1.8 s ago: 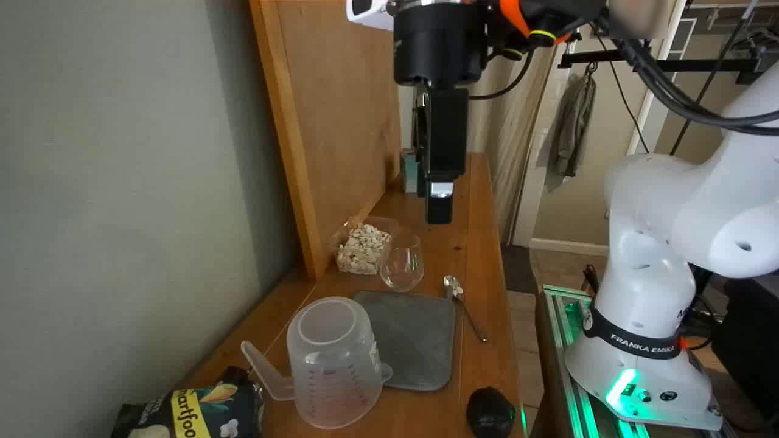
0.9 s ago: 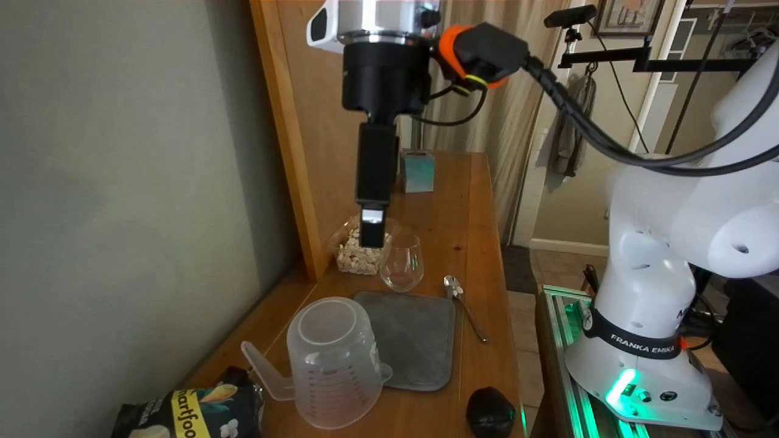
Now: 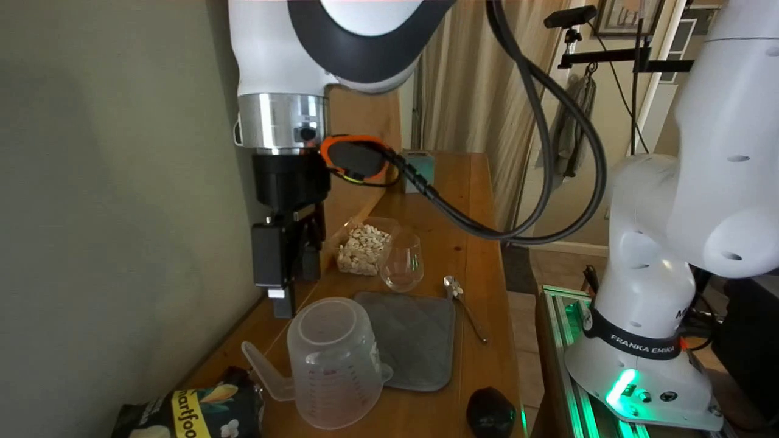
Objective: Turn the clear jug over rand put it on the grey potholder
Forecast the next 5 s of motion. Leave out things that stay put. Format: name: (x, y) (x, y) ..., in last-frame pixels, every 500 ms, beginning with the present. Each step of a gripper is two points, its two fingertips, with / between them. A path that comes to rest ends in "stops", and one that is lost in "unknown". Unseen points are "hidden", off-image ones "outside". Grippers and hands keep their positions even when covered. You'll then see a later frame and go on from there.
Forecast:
clear plastic measuring jug: (332, 364) (332, 364) (332, 364) (332, 364) (332, 364) (332, 363) (333, 352) (329, 342) (341, 328) (366, 333) (385, 335)
gripper: (313, 279)/(287, 313) (289, 297)/(260, 333) (276, 313)/(245, 351) (263, 329)/(246, 351) (261, 326)/(238, 354) (262, 342)/(252, 357) (262, 340)/(256, 348) (256, 320)/(249, 326) (273, 297)/(266, 299) (303, 298)/(298, 298) (327, 300)/(323, 299)

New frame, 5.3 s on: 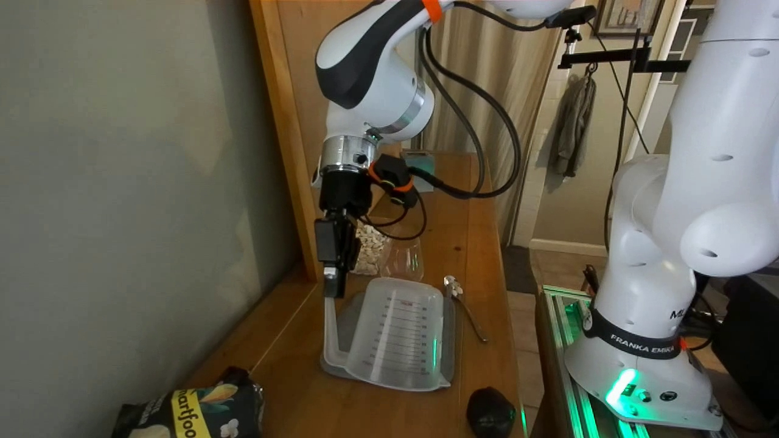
clear plastic measuring jug: (394, 335) (388, 331) (382, 332) (358, 375) (340, 408) (340, 408) (340, 407) (340, 407) (341, 407) (344, 403) (344, 392)
gripper: (337, 298)/(332, 297) (330, 290)/(326, 288) (328, 290)/(325, 287) (334, 289)/(325, 282) (338, 289)/(320, 276) (335, 328)/(299, 344) (312, 337)/(271, 376) (289, 349)/(250, 390) (280, 365)/(253, 393) (275, 368)/(265, 379) (278, 357)/(272, 363)

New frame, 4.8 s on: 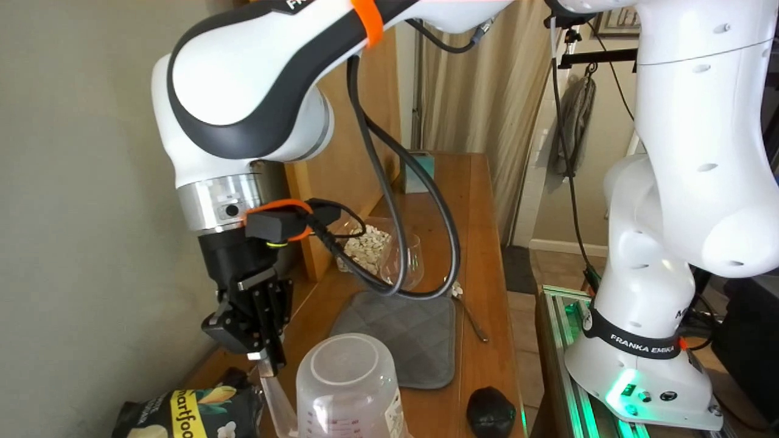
clear plastic measuring jug: (347, 399) (340, 381) (342, 370) (344, 360) (347, 349) (330, 353) (314, 356) (304, 364) (293, 371) stops
gripper: (278, 367)/(272, 373) (280, 328)/(275, 330) (291, 301)/(289, 300) (311, 293)/(309, 291) (313, 290)/(312, 288) (293, 283)/(292, 280) (292, 284)/(291, 282) (293, 285)/(291, 278) (294, 281)/(289, 268) (295, 277)/(280, 277) (315, 297)/(299, 327)

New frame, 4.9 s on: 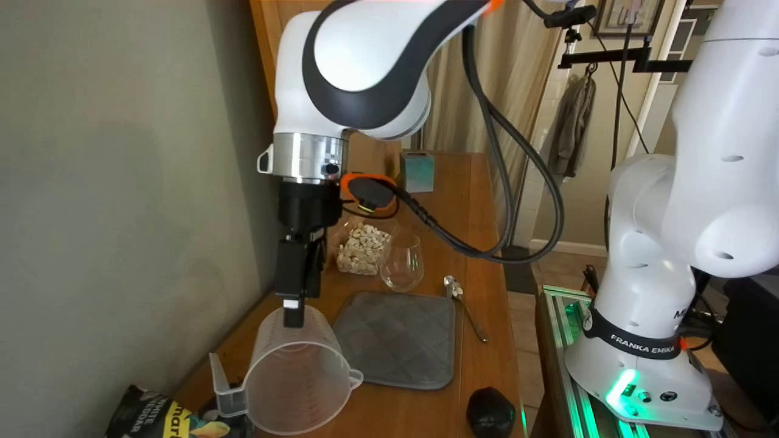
clear plastic measuring jug: (293, 371) (293, 371) (293, 371) (293, 371) (293, 369) (286, 365) (264, 353) (246, 339) (276, 311) (337, 282) (366, 290)
black Smartfood popcorn bag: (178, 425) (178, 425) (178, 425) (178, 425) (178, 425) (175, 424) (166, 425) (158, 427) stops
gripper: (312, 297)/(294, 324) (340, 272)/(332, 316) (346, 269)/(343, 317) (329, 306)/(323, 364) (314, 307)/(307, 363) (304, 316)/(300, 340) (284, 301)/(284, 303) (273, 286)/(272, 287) (313, 264)/(312, 265) (376, 235)/(375, 235) (402, 255)/(401, 255)

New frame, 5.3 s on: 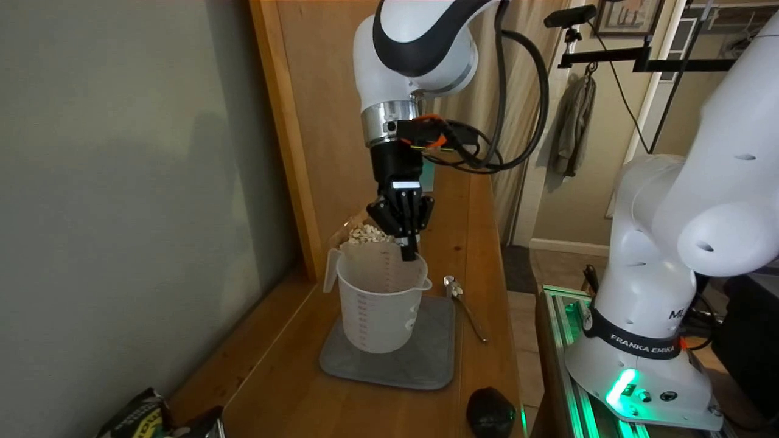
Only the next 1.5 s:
clear plastic measuring jug: (379, 296) (386, 299) (394, 302) (399, 304)
gripper: (412, 260)/(411, 260) (417, 266)/(416, 266) (425, 263)/(405, 269) (429, 240)/(389, 255)

